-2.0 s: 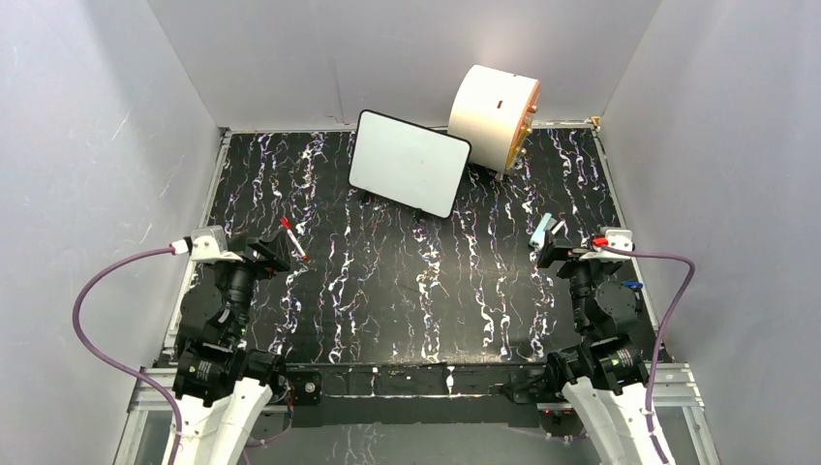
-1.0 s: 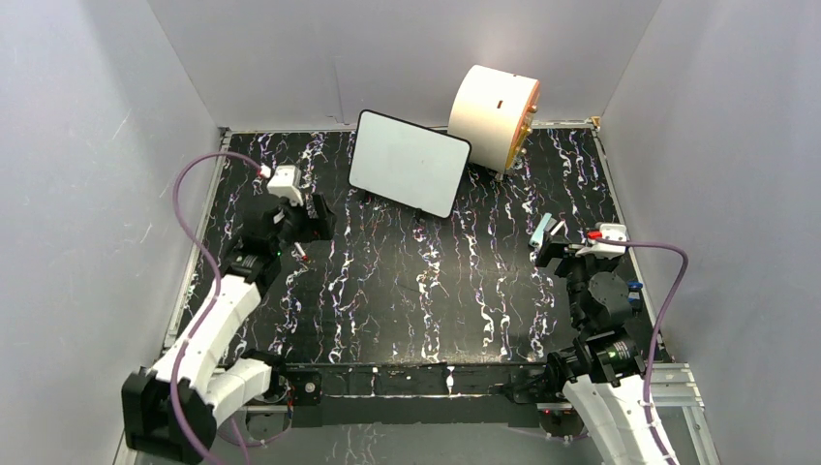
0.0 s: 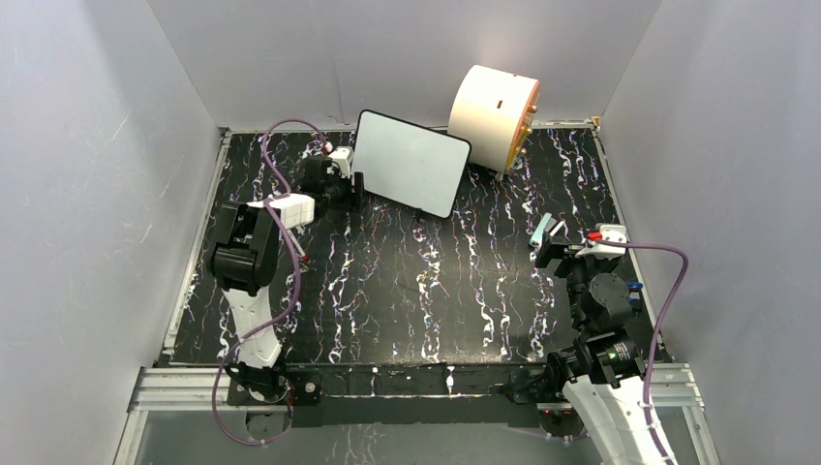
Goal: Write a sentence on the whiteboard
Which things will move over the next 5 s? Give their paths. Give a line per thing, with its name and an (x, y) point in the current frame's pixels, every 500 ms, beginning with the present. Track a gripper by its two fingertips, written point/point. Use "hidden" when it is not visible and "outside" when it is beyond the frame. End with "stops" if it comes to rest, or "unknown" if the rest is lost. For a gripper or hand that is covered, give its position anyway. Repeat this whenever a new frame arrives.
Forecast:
black-framed whiteboard: (409, 163) (409, 163) (408, 173) (408, 190) (410, 207) (409, 217) stops
robot's left gripper: (350, 200)/(368, 202) (363, 195)/(368, 196) (366, 207)/(370, 208) (374, 236)/(378, 236) (379, 260)/(384, 259) (380, 273)/(385, 272) (378, 280)/(387, 278) (380, 283)/(391, 281) (389, 280)/(403, 278) (380, 265)/(402, 263) (322, 215)/(356, 208)

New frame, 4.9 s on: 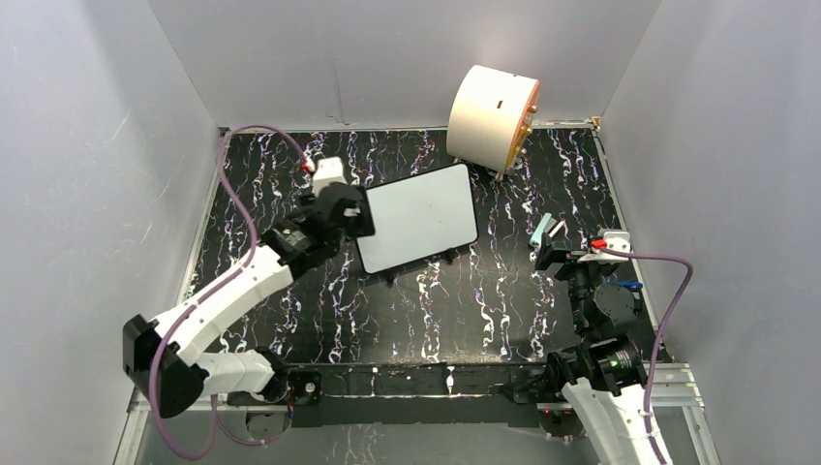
white marker: hidden (295, 241) (295, 241) (295, 241) (295, 241) (294, 241) (303, 228) (327, 214) (352, 200) (384, 191) (410, 192)
red marker cap: hidden (285, 224) hidden hidden hidden hidden hidden hidden hidden (370, 164) (394, 165)
robot's left gripper: (334, 221)/(367, 216) (273, 207)/(307, 191) (269, 230)/(296, 217) (277, 234)/(293, 226) (284, 235)/(292, 231) (288, 233)/(291, 232) (287, 206)/(290, 204) (300, 177)/(303, 175) (333, 164)/(335, 161) (377, 176)/(379, 174) (402, 177)/(403, 174)
robot's right gripper: (545, 231)/(588, 233) (545, 231)/(588, 233) (544, 231)/(587, 233) (543, 232)/(586, 234) (542, 232)/(585, 234) (542, 232)/(585, 233) (526, 229)/(567, 226) (497, 228)/(532, 224) (475, 220)/(502, 213) (462, 201)/(484, 192) (423, 206)/(445, 197)

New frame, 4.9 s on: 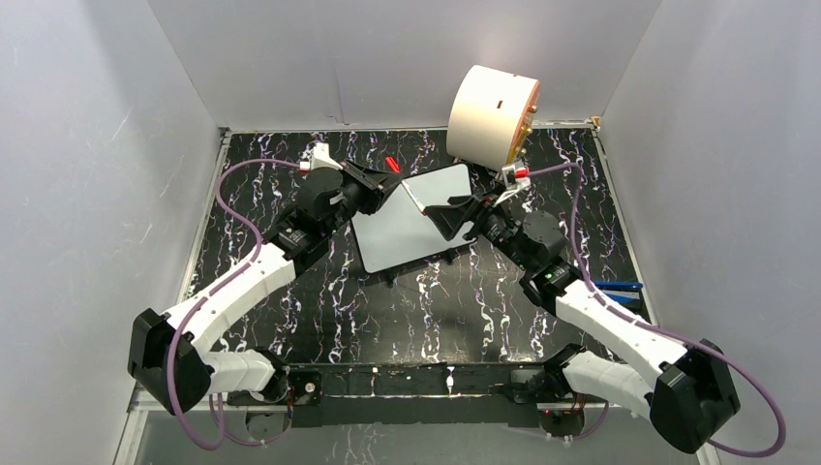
white marker: (409, 191) (417, 193) (422, 194) (424, 193) (425, 193) (427, 201) (428, 205) (433, 221) (431, 237) (427, 243) (426, 245)
red marker cap: (393, 164) (400, 168) (404, 170) (405, 170) (406, 171) (407, 180) (408, 191) (412, 214) (407, 234) (402, 242) (400, 244)
robot's left gripper: (400, 176)/(401, 174) (412, 178)/(413, 175) (413, 183)/(414, 180) (414, 179)/(415, 176) (417, 181)/(417, 178) (413, 189)/(416, 182) (381, 190)/(401, 189) (367, 206)/(385, 218) (398, 227)/(405, 240) (406, 240)/(408, 250) (408, 243)/(408, 253)
robot's right gripper: (426, 206)/(449, 197) (414, 199)/(433, 193) (422, 191)/(434, 188) (420, 194)/(428, 192) (423, 191)/(426, 190) (424, 198)/(427, 197) (427, 205)/(430, 204) (439, 223)/(441, 221) (433, 239)/(434, 236) (428, 244)/(429, 240) (426, 245)/(426, 242)

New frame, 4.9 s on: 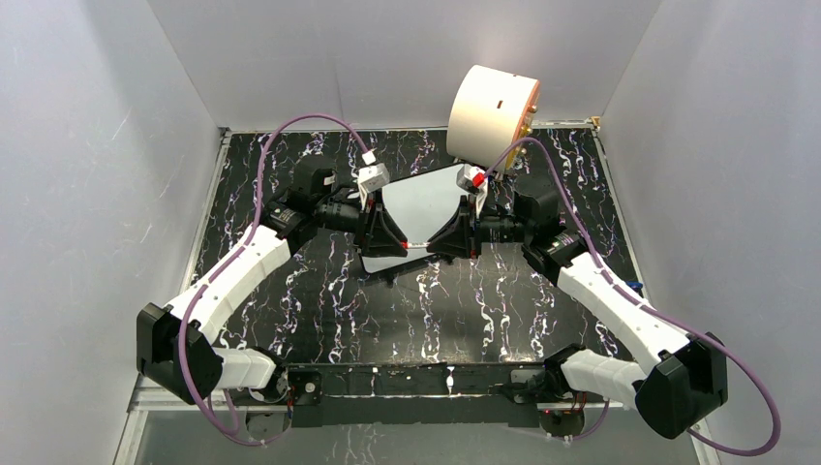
white marker: (426, 245) (425, 245) (422, 249) (420, 253) (429, 245) (445, 229) (454, 225) stops
red marker cap: (400, 244) (399, 247) (396, 251) (394, 256) hidden hidden hidden hidden hidden (305, 241) (305, 241)
robot's left gripper: (408, 242)/(408, 252) (407, 248)/(408, 258) (409, 255)/(409, 262) (405, 263)/(405, 266) (394, 263)/(394, 266) (361, 227)/(364, 229) (313, 214)/(317, 214) (302, 229)/(306, 228) (302, 237)/(306, 236) (299, 238)/(308, 237) (282, 210)/(310, 203)
robot's right gripper: (426, 245)/(427, 242) (425, 246)/(426, 243) (423, 247)/(424, 244) (423, 253)/(423, 250) (440, 243)/(441, 240) (449, 230)/(451, 226) (458, 226)/(460, 223) stops

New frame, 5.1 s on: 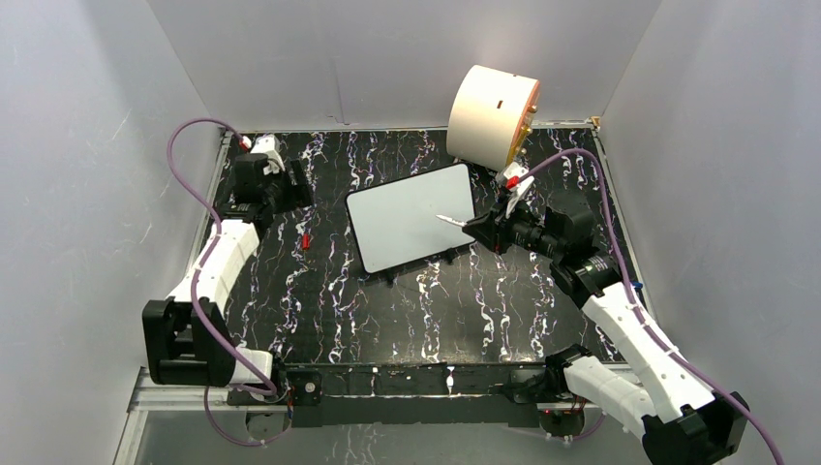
white marker: (460, 224) (460, 225) (460, 226) (459, 228) (454, 231) (434, 231) (421, 234) (414, 234) hidden hidden hidden
robot's left gripper: (284, 197)/(313, 191) (327, 174)/(344, 176) (352, 189)/(359, 190) (361, 196)/(363, 197) (362, 205)/(363, 205) stops
robot's right gripper: (463, 225)/(466, 222) (464, 226)/(466, 223) (462, 227)/(464, 224) (459, 229)/(461, 226) (455, 231)/(458, 228) (437, 231)/(439, 228) (423, 236)/(426, 233) (416, 235)/(419, 232) (410, 234)/(413, 231) (402, 232)/(405, 229) (384, 237)/(388, 234)

